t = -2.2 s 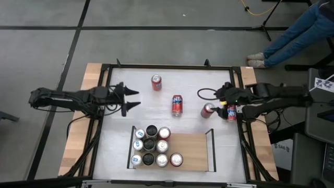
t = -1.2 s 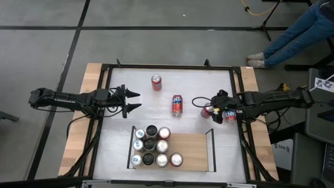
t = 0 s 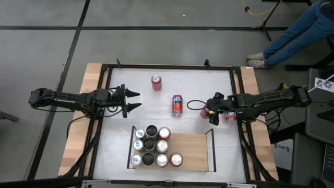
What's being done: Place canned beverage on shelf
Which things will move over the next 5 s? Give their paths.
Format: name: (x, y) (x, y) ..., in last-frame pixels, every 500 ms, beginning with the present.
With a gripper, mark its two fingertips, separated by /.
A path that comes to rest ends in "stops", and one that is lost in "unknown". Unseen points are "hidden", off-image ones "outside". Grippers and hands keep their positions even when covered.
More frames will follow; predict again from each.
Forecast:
red soda can: (207, 111) (198, 113) (188, 115) (182, 127) (181, 141) stops
robot's right gripper: (206, 115)/(208, 105) (201, 112)/(203, 102) (190, 112)/(192, 101) (182, 130)/(183, 119) (180, 146)/(180, 134) (180, 147)/(180, 136) (180, 147)/(180, 136) (180, 149)/(180, 135) (180, 150)/(180, 135) (187, 137)/(188, 122) (189, 133)/(191, 119)

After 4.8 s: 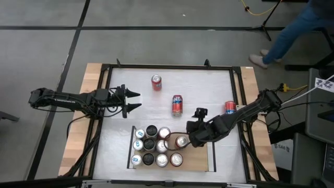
red soda can: (177, 105) (177, 105) (177, 105) (177, 105) (177, 105) (177, 105) (177, 105) (178, 105) (179, 105) (173, 103) (164, 97)
robot's right gripper: (190, 132)/(192, 117) (186, 139)/(187, 125) (182, 142)/(183, 128) (184, 136)/(185, 121) (177, 106)/(183, 94) (173, 99)/(182, 92) (172, 100)/(183, 97) (172, 104)/(183, 100) (172, 106)/(183, 103) (168, 106)/(175, 102) (159, 100)/(166, 93)

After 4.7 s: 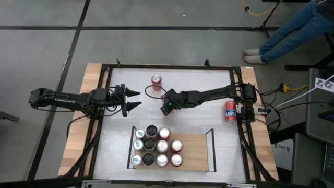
red soda can: (170, 102) (160, 94) (154, 91) (151, 91) (148, 92) (146, 92) (146, 90) (146, 91) (148, 92) (156, 96) (168, 101)
robot's left gripper: (141, 94)/(142, 103) (139, 87)/(140, 96) (139, 86)/(140, 96) (139, 86)/(142, 99) (139, 87)/(143, 99) (142, 87)/(145, 98) (145, 86)/(148, 95) (145, 87)/(147, 94) (145, 87)/(148, 95) (149, 88)/(151, 96) (169, 93)/(170, 101)
robot's right gripper: (164, 105)/(171, 100) (157, 98)/(163, 90) (153, 98)/(157, 88) (149, 100)/(150, 89) (145, 100)/(146, 89) (143, 98)/(146, 86) (143, 96)/(146, 84) (144, 97)/(146, 85) (147, 99)/(150, 84) (169, 94)/(172, 80) (185, 95)/(188, 80)

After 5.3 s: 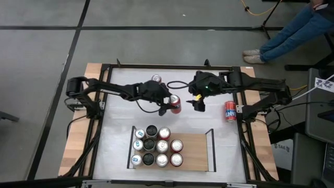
robot's left gripper: (175, 97)/(176, 106) (174, 97)/(175, 107) (172, 98)/(173, 107) (173, 98)/(174, 107) (173, 98)/(175, 108) (173, 98)/(175, 110) (174, 95)/(175, 107) (165, 82)/(166, 96) (140, 77)/(142, 91) (141, 86)/(143, 100) (141, 88)/(143, 101)
robot's right gripper: (187, 100)/(188, 86) (186, 102)/(187, 87) (184, 103)/(185, 89) (184, 103)/(185, 89) (184, 103)/(185, 89) (184, 103)/(185, 89) (184, 103)/(185, 89) (184, 103)/(184, 89) (173, 108)/(172, 94) (171, 109)/(171, 96) (172, 110)/(172, 98)

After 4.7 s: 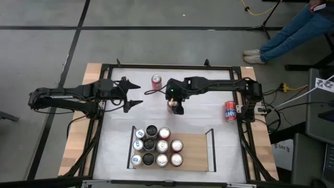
red soda can: (173, 105) (173, 106) (173, 107) (175, 114) (177, 122) (177, 128) (176, 133) stops
robot's right gripper: (171, 110)/(171, 97) (172, 109)/(172, 97) (172, 109)/(172, 100) (176, 115)/(176, 105) (178, 128)/(178, 118) (178, 135)/(178, 124) (177, 136)/(177, 125) stops

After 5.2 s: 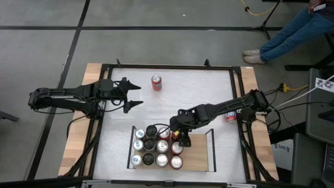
robot's right gripper: (177, 139)/(177, 127) (177, 139)/(177, 126) (179, 136)/(179, 123) (188, 129)/(188, 115) (202, 114)/(205, 100) (216, 102)/(226, 96) (225, 106)/(236, 102) (225, 105)/(236, 102) (226, 108)/(237, 103) (226, 113)/(236, 107) (216, 113)/(225, 108)

